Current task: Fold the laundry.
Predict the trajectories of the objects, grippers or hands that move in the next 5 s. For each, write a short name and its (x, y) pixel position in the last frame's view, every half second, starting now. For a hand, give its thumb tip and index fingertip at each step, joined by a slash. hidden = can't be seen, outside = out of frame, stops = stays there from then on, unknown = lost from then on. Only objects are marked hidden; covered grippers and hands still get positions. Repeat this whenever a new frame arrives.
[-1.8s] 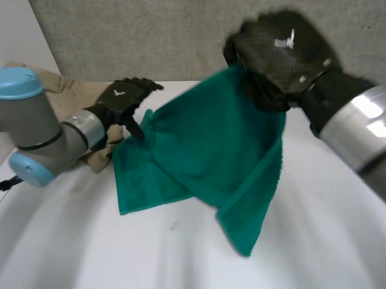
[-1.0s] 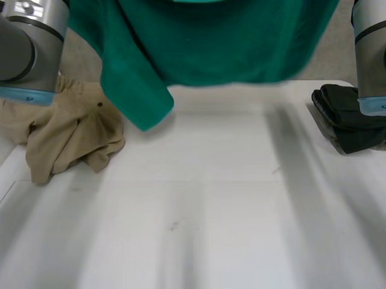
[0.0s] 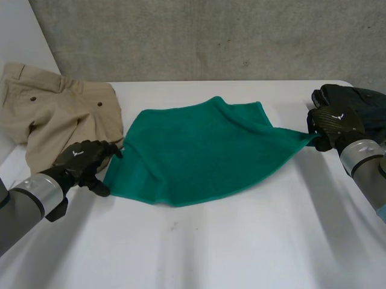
green towel: (200, 152) (200, 152) (200, 153) (200, 153) (200, 153) (202, 152) (208, 146) (239, 199) (229, 67) (222, 125) (224, 208)
left robot hand: (107, 193)/(121, 157) (112, 186)/(126, 155) (118, 178)/(130, 154) (122, 174)/(134, 156) (118, 186)/(130, 167) (120, 181)/(130, 166) (118, 152)/(125, 141) (92, 239)/(100, 228) (78, 20)/(86, 13) (96, 133)/(104, 123) (89, 259)/(98, 248)
right robot hand: (317, 143)/(311, 132) (315, 146)/(310, 135) (314, 148)/(309, 137) (312, 150)/(307, 139) (309, 153)/(304, 142) (308, 155)/(303, 144) (316, 146)/(311, 135) (373, 208)/(344, 187) outside outside (368, 214)/(341, 193)

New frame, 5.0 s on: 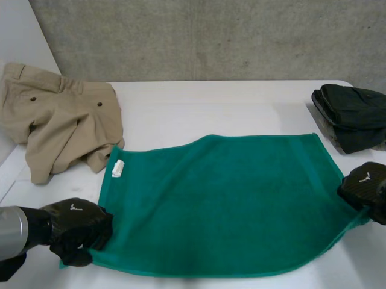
green towel: (224, 208) (220, 183) (217, 169) (243, 171) (239, 173) (228, 179) (223, 180) (220, 179) (216, 178) (203, 185) (204, 187)
left robot hand: (89, 259)/(98, 248) (108, 196)/(124, 167) (120, 162)/(140, 117) (118, 167)/(139, 115) (118, 172)/(138, 118) (142, 173)/(169, 116) (149, 170)/(174, 112) (150, 166)/(172, 108) (150, 161)/(169, 104) (172, 177)/(190, 121) (181, 186)/(201, 132)
right robot hand: (368, 214)/(341, 193) (338, 161)/(324, 138) (327, 152)/(317, 124) outside (223, 148)/(207, 144) (257, 178)/(233, 135) (255, 180)/(232, 138) (242, 173)/(222, 144) (228, 166)/(212, 149) (207, 186)/(195, 149) (240, 185)/(219, 136)

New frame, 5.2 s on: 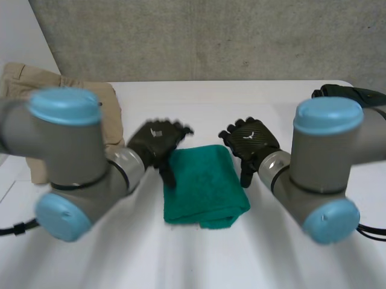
green towel: (204, 187) (204, 187) (204, 173) (257, 87) (334, 37) (355, 83) (364, 101) stops
khaki shorts: (62, 120) (62, 120) (62, 120) (62, 120) (62, 120) (62, 120) (82, 123) (114, 127) (147, 131) (186, 161) (203, 181)
left robot hand: (172, 185)/(192, 132) (186, 190)/(231, 130) (186, 187)/(233, 126) (185, 152)/(227, 80) (189, 134)/(227, 56) (194, 148)/(234, 72) (190, 138)/(223, 74) (178, 113)/(201, 68) (166, 87)/(179, 63) (149, 118)/(162, 72) (154, 189)/(174, 126)
right robot hand: (245, 185)/(220, 135) (219, 220)/(198, 175) (210, 200)/(195, 169) (265, 96)/(257, 67) (338, 33)/(338, 9) outside outside outside (303, 155)/(285, 100) (298, 157)/(280, 101) (267, 163)/(235, 120)

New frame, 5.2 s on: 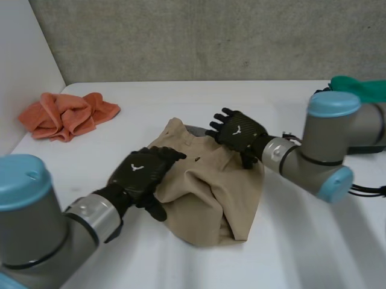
khaki shorts: (203, 181) (200, 144) (213, 191) (224, 193) (229, 189) (241, 177) (236, 110) (218, 50) (196, 137) (195, 136) (195, 141)
left robot hand: (163, 218)/(185, 157) (141, 101)/(148, 86) (147, 146)/(159, 121) (122, 158)/(139, 105) (144, 168)/(161, 126) (166, 171)/(185, 132) (184, 172)/(202, 143) outside (139, 174)/(147, 157) (141, 150)/(149, 135) (141, 158)/(151, 143)
right robot hand: (248, 166)/(207, 132) (256, 110)/(241, 88) (270, 203)/(238, 154) (279, 149)/(253, 102) (254, 145)/(244, 126) (256, 98)/(247, 75) (254, 102)/(244, 80) outside (250, 185)/(231, 145) (244, 188)/(232, 149) (240, 165)/(231, 141)

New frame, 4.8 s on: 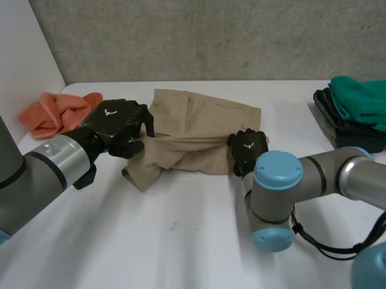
khaki shorts: (196, 136) (193, 149) (203, 156) (212, 162) (236, 191) (238, 152) (243, 152) (244, 154) (265, 160) (215, 163) (219, 163)
left robot hand: (142, 146)/(152, 135) (139, 177)/(151, 155) (151, 202)/(161, 185) (163, 226)/(171, 215) (130, 244)/(139, 236) (160, 127)/(166, 116) (164, 102)/(176, 54) (161, 165)/(180, 110) (147, 151)/(162, 92) (170, 133)/(186, 72) (195, 157)/(211, 103)
right robot hand: (237, 171)/(230, 143) (245, 157)/(233, 137) (265, 174)/(248, 154) (284, 192)/(262, 171) (310, 223)/(282, 202) (295, 143)/(282, 119) (299, 125)/(291, 80) (294, 193)/(286, 159) (320, 143)/(309, 119) (228, 153)/(196, 98) (243, 155)/(220, 107)

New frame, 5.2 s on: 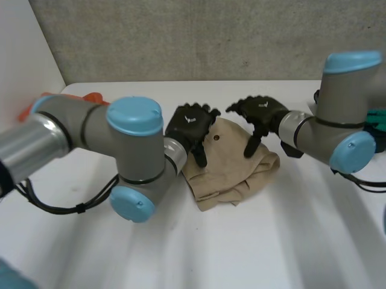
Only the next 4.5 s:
khaki shorts: (220, 163) (221, 163) (222, 164) (218, 150) (286, 96) (356, 86) (359, 114) (360, 119) (359, 123) (288, 131)
left robot hand: (203, 165)/(220, 113) (204, 172)/(235, 114) (208, 171)/(252, 105) (204, 163)/(251, 93) (199, 130)/(238, 49) (205, 122)/(241, 38) (214, 137)/(253, 52) (207, 126)/(242, 35) (186, 120)/(211, 32) (149, 104)/(162, 17)
right robot hand: (248, 155)/(227, 110) (248, 171)/(223, 128) (245, 182)/(216, 139) (236, 164)/(212, 130) outside outside outside outside (351, 89)/(341, 63) (277, 75)/(272, 61)

